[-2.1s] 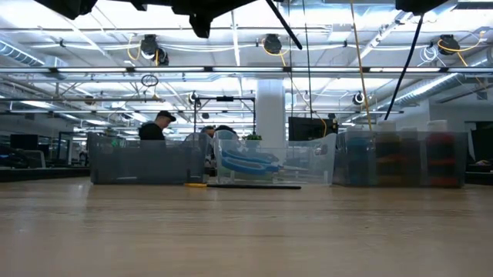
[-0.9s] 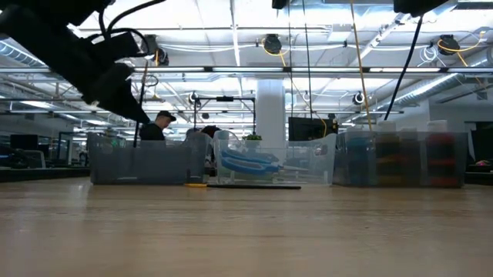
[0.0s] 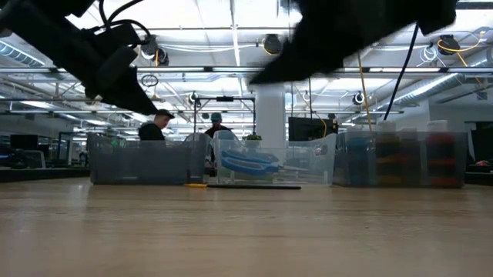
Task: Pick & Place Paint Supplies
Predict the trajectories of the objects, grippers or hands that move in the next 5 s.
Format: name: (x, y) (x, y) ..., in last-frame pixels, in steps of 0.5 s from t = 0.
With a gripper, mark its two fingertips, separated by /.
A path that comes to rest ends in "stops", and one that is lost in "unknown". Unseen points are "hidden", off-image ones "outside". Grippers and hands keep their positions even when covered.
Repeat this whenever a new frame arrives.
robot's left gripper: (152, 113)/(158, 111) (154, 112)/(160, 110) (155, 112)/(160, 110) (156, 111)/(161, 108) (156, 111)/(161, 109) (156, 111)/(161, 109) (156, 111)/(161, 109) (176, 114)/(173, 106) (216, 172)/(219, 174) (204, 184)/(208, 188) (197, 197)/(198, 198)
robot's right gripper: (239, 73)/(239, 78) (276, 164)/(277, 160) (283, 168)/(283, 166) (269, 180)/(269, 180) (281, 184)/(281, 184) (286, 204)/(286, 204) (279, 166)/(279, 166) (274, 163)/(274, 163) stops

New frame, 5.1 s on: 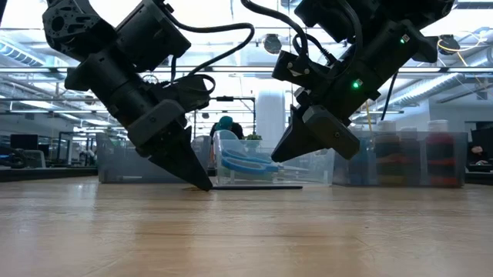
black paintbrush with yellow bristles: (243, 188) (244, 188) (243, 182) (224, 151) (204, 120) (204, 110) (208, 112) (209, 136) (208, 174) (210, 189) (213, 189)
robot's left gripper: (197, 198)/(197, 199) (190, 222)/(189, 227) (190, 227)/(190, 227) (171, 182)/(171, 182) (169, 114)/(169, 114) (173, 110)/(173, 110) (177, 105)/(177, 105) (177, 105)/(177, 105) (177, 142)/(174, 142) (175, 207)/(172, 215) (160, 222)/(160, 223)
robot's right gripper: (271, 162)/(271, 162) (271, 162)/(271, 162) (271, 162)/(271, 162) (269, 115)/(269, 115) (255, 75)/(255, 79) (249, 76)/(248, 89) (245, 114)/(246, 118) (246, 118)/(246, 119) (229, 144)/(231, 146) (228, 186)/(232, 183) (226, 183)/(229, 181)

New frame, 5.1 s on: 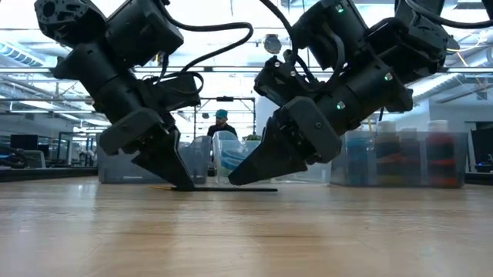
black paintbrush with yellow bristles: (213, 189) (188, 189) (167, 183) (184, 154) (185, 149) (185, 149) (181, 147) (185, 109) (189, 80) hidden hidden
robot's left gripper: (160, 223)/(159, 223) (144, 204)/(144, 204) (144, 187)/(144, 187) (162, 157)/(162, 157) (165, 152)/(165, 152) (165, 152)/(165, 152) (167, 151)/(166, 152) (183, 42)/(180, 36) outside outside outside
robot's right gripper: (226, 182)/(229, 180) (239, 118)/(241, 120) (227, 135)/(230, 136) (226, 139)/(228, 139) (230, 148)/(230, 148) (235, 158)/(235, 158) (234, 157)/(234, 157) (232, 149)/(232, 149) (228, 77)/(228, 77) outside outside

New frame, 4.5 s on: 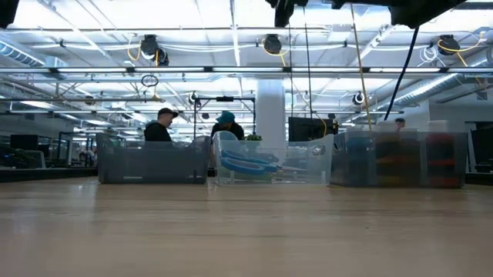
robot's left gripper: outside outside outside outside outside (150, 85)/(150, 85) (153, 103)/(157, 99) (153, 88)/(160, 73) (124, 6)/outside (111, 67)/(101, 51) (95, 52)/(65, 31)
robot's right gripper: outside outside outside outside outside outside outside outside outside (355, 40)/(354, 42) (383, 20)/(382, 22)

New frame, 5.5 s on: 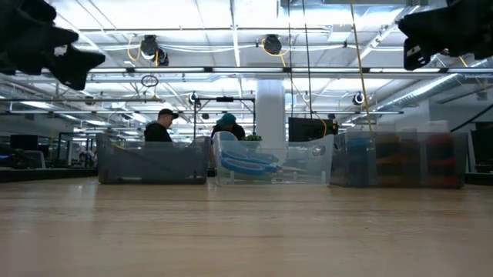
robot's left gripper: (104, 60)/(76, 40) (112, 68)/(88, 52) (119, 73)/(99, 56) (121, 74)/(102, 58) stops
robot's right gripper: (400, 20)/(398, 22) (387, 56)/(386, 57) (374, 92)/(374, 92) (377, 112)/(377, 113) stops

